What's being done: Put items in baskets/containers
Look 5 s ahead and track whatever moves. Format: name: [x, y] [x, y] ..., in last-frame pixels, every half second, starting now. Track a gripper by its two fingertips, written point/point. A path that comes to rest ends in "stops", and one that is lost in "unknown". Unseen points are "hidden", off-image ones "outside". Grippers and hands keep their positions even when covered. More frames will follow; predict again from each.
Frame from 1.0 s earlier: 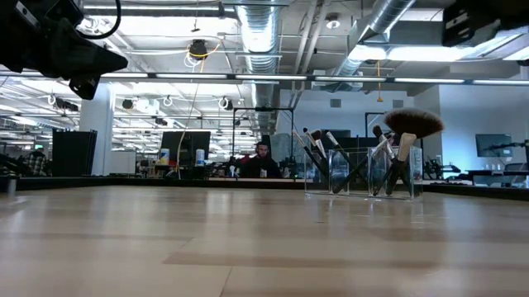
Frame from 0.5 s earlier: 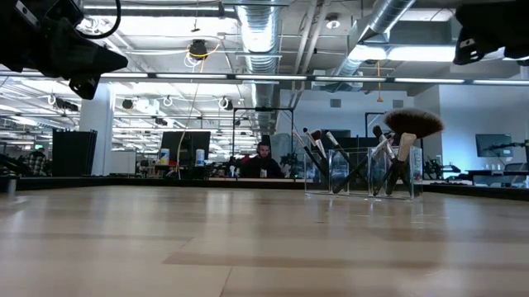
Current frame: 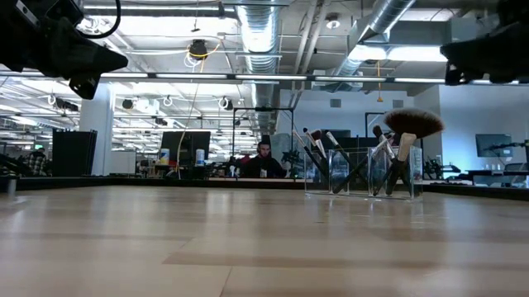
robot's right gripper: [445, 48]/[445, 48] [423, 68]/[423, 68] [420, 71]/[420, 71] stops

